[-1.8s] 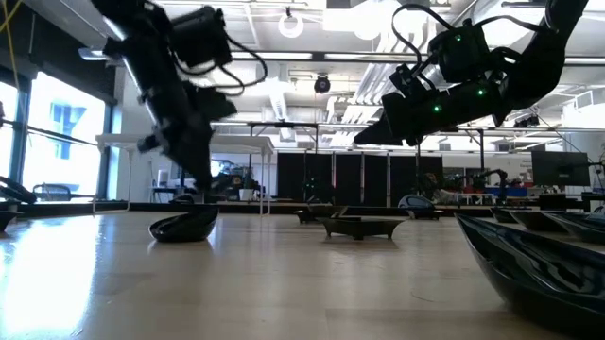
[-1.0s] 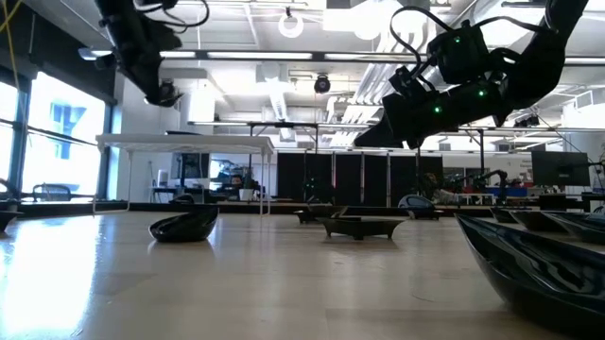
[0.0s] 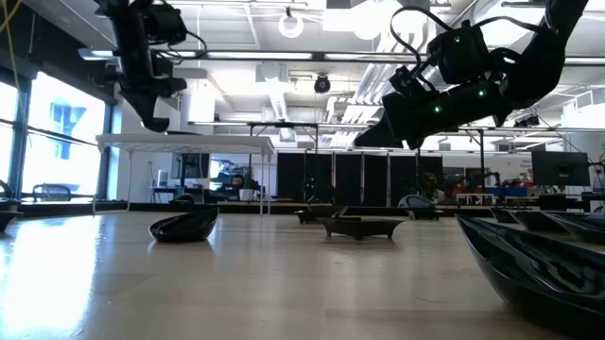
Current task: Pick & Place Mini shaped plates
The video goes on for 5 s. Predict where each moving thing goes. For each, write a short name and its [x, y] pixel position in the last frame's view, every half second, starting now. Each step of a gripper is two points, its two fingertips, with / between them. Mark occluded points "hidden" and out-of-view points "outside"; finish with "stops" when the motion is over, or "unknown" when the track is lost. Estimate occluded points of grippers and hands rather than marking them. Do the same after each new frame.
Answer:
small black oval dish: [156, 124] [169, 125] [159, 129] [151, 132] [151, 132] hidden hidden hidden hidden hidden hidden
robot's left gripper: [150, 121]/[150, 121] [163, 122]/[163, 122] [149, 123]/[149, 123] [144, 128]/[145, 128] [143, 127]/[146, 128] [143, 125]/[148, 127] [147, 137]/[148, 137] stops

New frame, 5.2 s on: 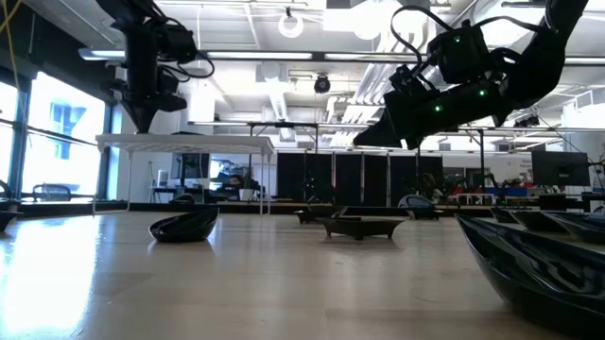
robot's left gripper: [145, 131]/[145, 131] [142, 134]/[142, 134] [140, 135]/[140, 135] [139, 134]/[139, 135] [136, 135]/[136, 135] [140, 133]/[140, 133] [151, 137]/[151, 137] [162, 107]/[162, 107] [229, 84]/[229, 84] [247, 75]/[247, 75] [243, 70]/[243, 70]
robot's right gripper: [355, 141]/[355, 142] [355, 141]/[355, 141] [355, 141]/[355, 142] [354, 141]/[355, 142] [355, 142]/[355, 142] [355, 142]/[355, 142] [355, 142]/[355, 142] [355, 142]/[355, 142] [355, 142]/[355, 142] [356, 148]/[356, 148] [359, 165]/[359, 165]

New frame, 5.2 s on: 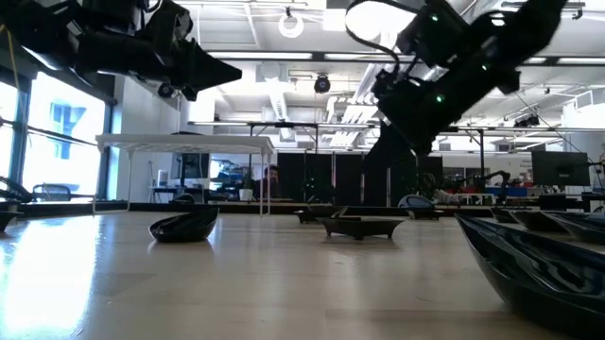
black footed mini plate: [360, 228] [360, 228] [367, 226] [370, 226] [370, 226] [370, 226] [362, 224] [337, 202] [304, 170] [244, 173] [244, 188]
robot's left gripper: [242, 73]/[242, 73] [242, 73]/[242, 73] [241, 80]/[241, 80] [240, 86]/[240, 86] [240, 87]/[240, 87] [238, 93]/[238, 93] [236, 100]/[236, 100] [235, 102]/[235, 102] stops
robot's right gripper: [361, 170]/[362, 171] [370, 172]/[376, 178] [366, 217]/[370, 221] [357, 207]/[361, 211] [384, 218]/[391, 220] [383, 222]/[385, 223] [377, 219]/[377, 219] [367, 190]/[367, 190] [317, 157]/[317, 157] [254, 167]/[254, 168] [261, 180]/[261, 180]

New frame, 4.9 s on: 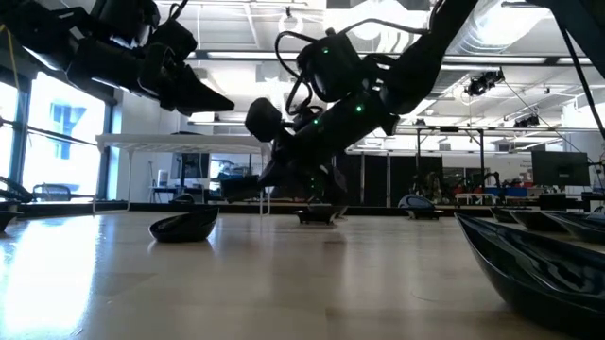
black footed mini plate: [242, 188] [251, 190] [247, 201] [243, 212] [241, 216] [241, 216] [241, 216] [245, 201] [252, 176] [259, 151] [243, 100]
robot's left gripper: [234, 105]/[234, 105] [234, 105]/[234, 105] [234, 105]/[234, 105] [231, 111]/[231, 111] [226, 126]/[225, 126] [224, 153]/[225, 152] [240, 188]/[243, 188] [241, 212]/[244, 213] [240, 220]/[241, 221] [257, 139]/[257, 139] [242, 99]/[242, 99]
robot's right gripper: [260, 181]/[260, 181] [269, 183]/[269, 183] [259, 196]/[262, 198] [250, 161]/[259, 167] [303, 138]/[303, 138] [335, 156]/[335, 156] [336, 157]/[336, 157] stops

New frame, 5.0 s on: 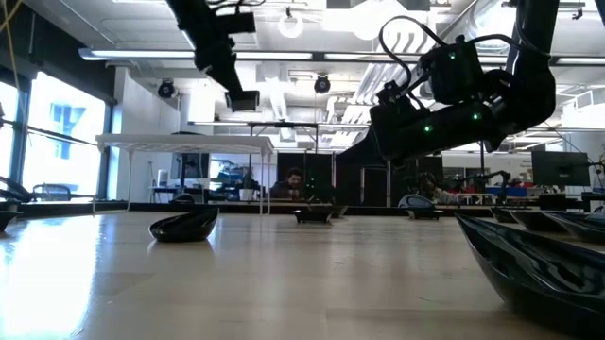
black footed mini plate: [243, 100] [242, 126] hidden hidden hidden hidden hidden hidden hidden hidden hidden
robot's left gripper: [242, 99]/[242, 99] [242, 124]/[242, 124] [237, 138]/[237, 138] [231, 139]/[231, 140] [234, 136]/[233, 140] [226, 124]/[224, 128] [233, 111]/[233, 111] [247, 111]/[247, 111] [249, 109]/[249, 109] [246, 116]/[246, 116] [243, 118]/[243, 118]
robot's right gripper: [337, 160]/[337, 160] [337, 160]/[337, 160] [337, 160]/[337, 160] [337, 160]/[337, 160] [337, 161]/[337, 161] [337, 161]/[337, 161] [337, 161]/[338, 161] [337, 162]/[338, 162] [342, 153]/[342, 153] [400, 150]/[400, 151] [494, 181]/[502, 181]

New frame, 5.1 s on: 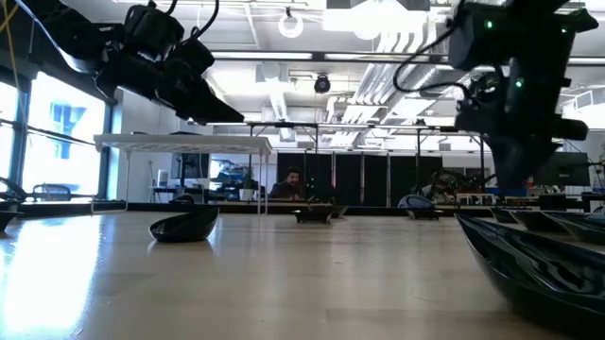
black footed mini plate: [313, 216] [313, 216] [313, 216] [313, 216] [313, 216] [313, 216] [313, 216] [313, 216] [312, 211] [308, 206] [304, 207]
robot's left gripper: [243, 118]/[243, 118] [240, 122]/[240, 122] [240, 122]/[240, 122] [239, 125]/[239, 124] [237, 130]/[237, 130] [269, 151]/[269, 151] [299, 187]/[299, 187] [309, 204]/[309, 206] [309, 206]/[308, 208] [306, 218]/[305, 221] [302, 214]/[301, 217]
robot's right gripper: [507, 192]/[516, 191] [535, 224]/[541, 221] [522, 217]/[528, 214] [456, 193]/[464, 190] [364, 166]/[368, 167] [370, 139]/[370, 140] [382, 156]/[382, 156] stops

